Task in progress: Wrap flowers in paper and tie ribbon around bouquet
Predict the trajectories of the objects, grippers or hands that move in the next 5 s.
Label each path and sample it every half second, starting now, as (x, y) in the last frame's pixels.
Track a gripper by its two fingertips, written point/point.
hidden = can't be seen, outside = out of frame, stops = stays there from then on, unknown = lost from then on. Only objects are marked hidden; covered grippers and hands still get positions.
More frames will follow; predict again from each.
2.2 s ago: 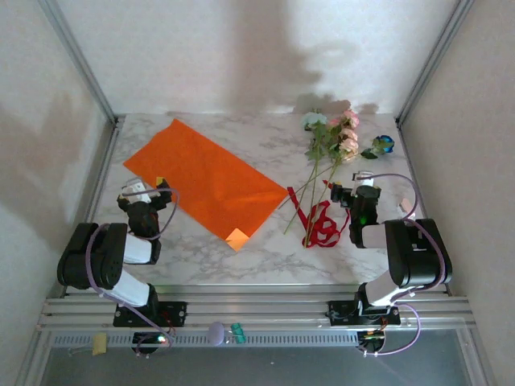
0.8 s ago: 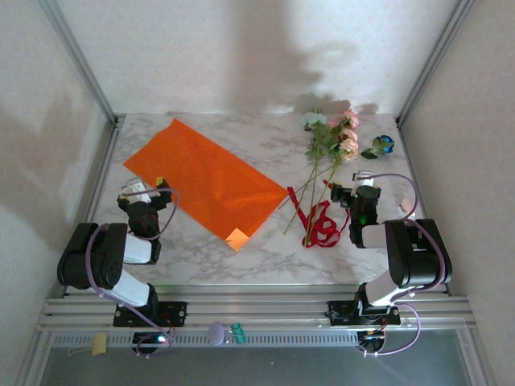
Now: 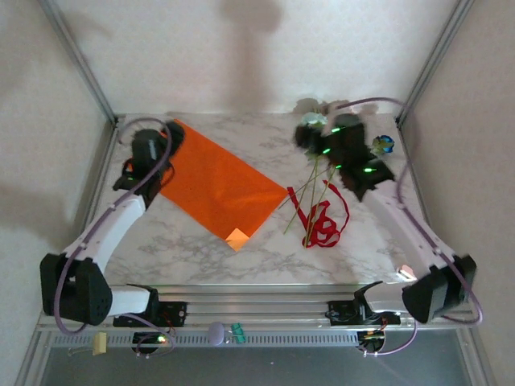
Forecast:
orange wrapping paper: (205, 182) (205, 182) (205, 182) (205, 182) (207, 181) (211, 179) (217, 177) (221, 174) (226, 160) stops
robot's left gripper: (162, 147)/(175, 127) (188, 216)/(195, 202) (188, 218)/(195, 204) (188, 219)/(195, 205) (186, 219)/(193, 205) (190, 206)/(192, 201) (220, 197)/(221, 197) (230, 198)/(230, 198) (198, 209)/(198, 209) (180, 198)/(180, 198) (245, 204)/(245, 203)
robot's right gripper: (301, 129)/(322, 131) (240, 237)/(250, 225) (229, 237)/(235, 229) (229, 242)/(233, 237) (228, 224)/(228, 224) (259, 173)/(259, 173) (274, 151)/(275, 151) (280, 139)/(280, 139) (313, 140)/(314, 140) (324, 152)/(324, 152) (319, 144)/(320, 144)

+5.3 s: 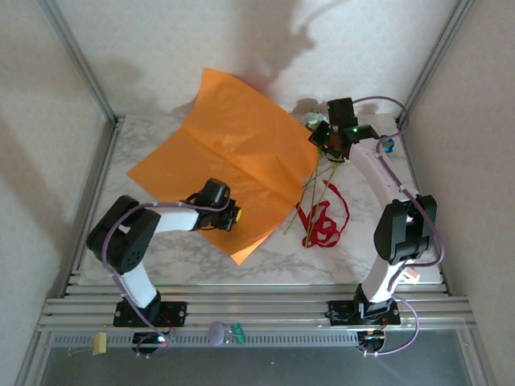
orange wrapping paper: (227, 165) (219, 172) (226, 178) (220, 190) (218, 190) (220, 198) (219, 201) stops
robot's left gripper: (239, 214)/(239, 214) (200, 220)/(200, 219) (176, 189)/(176, 189) (209, 187)/(211, 184) (186, 209)/(187, 206) (172, 206)/(173, 203) (176, 218)/(178, 215) (186, 236)/(188, 233) (184, 218)/(187, 213) (197, 215)/(200, 211) (195, 211)/(198, 208)
robot's right gripper: (318, 141)/(319, 141) (323, 164)/(323, 164) (286, 246)/(297, 254) (266, 186)/(272, 188) (255, 206)/(262, 208) (251, 218)/(259, 220) (255, 215)/(263, 217) (261, 206)/(269, 207) (284, 181)/(297, 184) (329, 176)/(338, 181) (344, 158)/(351, 166)

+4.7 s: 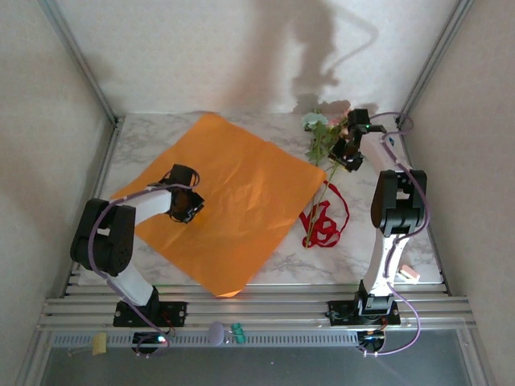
dark blue rose: (348, 164) (348, 164) (348, 164) (348, 163) (362, 147) (373, 117) (343, 103) (243, 141) (233, 144) (221, 149) (212, 156)
robot's left gripper: (195, 213)/(198, 210) (195, 211)/(198, 208) (195, 211)/(197, 208) (195, 211)/(197, 208) (195, 211)/(197, 208) (195, 210)/(198, 208) (192, 208)/(196, 205) (215, 175)/(224, 170) (236, 179)/(240, 179) (214, 170)/(214, 170) (205, 176)/(205, 176)
robot's right gripper: (334, 160)/(343, 167) (345, 162)/(350, 168) (344, 156)/(347, 163) (344, 158)/(346, 162) (353, 151)/(353, 151) (379, 120)/(380, 120) (325, 97)/(325, 97) (238, 141)/(238, 141) (233, 141)/(233, 142) (244, 147)/(256, 152) (235, 195)/(245, 199)

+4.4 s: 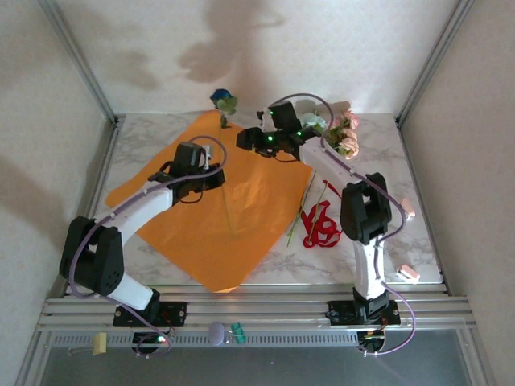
orange wrapping paper: (214, 200) (211, 205) (208, 209) (214, 215) (222, 216) (224, 215) stops
dark blue rose: (223, 148) (214, 155) (205, 162) (208, 169) (219, 172) (222, 171) stops
peach flower stem: (333, 173) (333, 173) (333, 173) (333, 173) (333, 173) (333, 173) (325, 160) (311, 138) (269, 142) (214, 167) (207, 166)
robot's left gripper: (222, 176)/(222, 176) (206, 174)/(206, 174) (205, 189)/(205, 189) (189, 192)/(210, 182) (188, 219)/(200, 211) (188, 218)/(199, 210) (189, 217)/(199, 210) (190, 216)/(200, 210) (193, 211)/(201, 205) (194, 218)/(194, 218) (193, 219)/(193, 219)
robot's right gripper: (237, 144)/(248, 149) (238, 180)/(247, 184) (236, 215)/(245, 219) (240, 229)/(250, 232) (251, 229)/(263, 233) (325, 168)/(335, 175) (329, 173)/(333, 176) (356, 147)/(356, 147) (236, 153)/(236, 153) (208, 160)/(208, 160) (212, 158)/(224, 162)

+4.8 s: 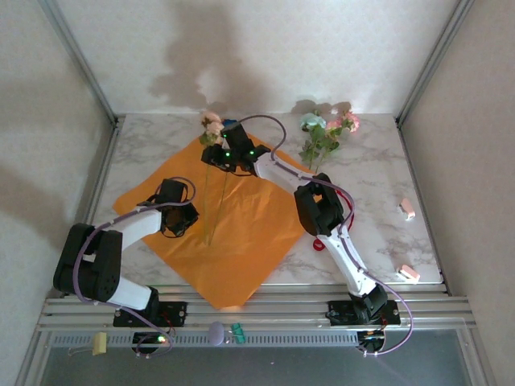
peach flower stem: (208, 165) (205, 168) (202, 170) stops
pink flower stem: (324, 157) (324, 157) (324, 157) (324, 157) (331, 156) (375, 108) (292, 128) (220, 156) (217, 160) stops
robot's left gripper: (193, 219)/(193, 219) (192, 219)/(193, 219) (191, 216)/(191, 216) (191, 216)/(191, 216) (191, 214)/(191, 214) (192, 216)/(192, 216) (192, 215)/(192, 215) (192, 215)/(192, 215) (194, 212)/(194, 212) stops
robot's right gripper: (203, 159)/(211, 162) (298, 124)/(308, 129) (319, 161)/(328, 166) (318, 158)/(324, 162) (326, 163)/(326, 163) (374, 110)/(375, 111) (253, 128)/(254, 128) (215, 159)/(216, 160) (242, 151)/(253, 156) (315, 152)/(325, 156) (309, 163)/(316, 164)

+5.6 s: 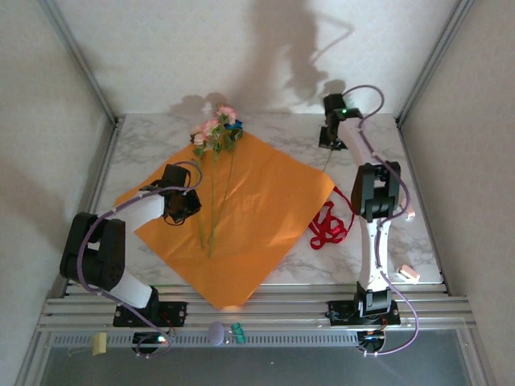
orange wrapping paper: (224, 212) (223, 211) (224, 212) (224, 212) (224, 212) (224, 212) (224, 212) (224, 212) (236, 211) (257, 207) (257, 207)
dark blue rose: (229, 169) (229, 169) (229, 169) (229, 169) (229, 169) (229, 169) (229, 169) (229, 169) (239, 168) (261, 166) (261, 166)
peach flower stem: (199, 171) (199, 171) (199, 171) (199, 171) (199, 171) (199, 171) (199, 171) (199, 171) (209, 171) (231, 169) (231, 169)
pink flower stem: (215, 162) (215, 162) (215, 162) (215, 162) (215, 162) (215, 162) (215, 162) (215, 162) (225, 162) (248, 159) (248, 159)
pale blue flower stem: (332, 148) (394, 87) (299, 88) (255, 140) (238, 158) (243, 165) (245, 166) (245, 166) (255, 165) (277, 162) (277, 162)
robot's left gripper: (195, 209)/(195, 209) (197, 209)/(197, 209) (197, 210)/(197, 210) (197, 209)/(197, 209) (198, 209)/(198, 209) (197, 208)/(197, 208) (187, 192)/(188, 192) (185, 200)/(185, 200) (204, 209)/(204, 209) (218, 197)/(218, 197) (216, 191)/(216, 191)
robot's right gripper: (334, 146)/(335, 146) (395, 84)/(395, 85) (302, 91)/(302, 91) (240, 162)/(240, 162) (241, 153)/(242, 153) (242, 166)/(248, 167) (247, 159)/(260, 161) (257, 189)/(263, 191) (280, 195)/(285, 198) (294, 194)/(301, 198) (288, 225)/(304, 231)

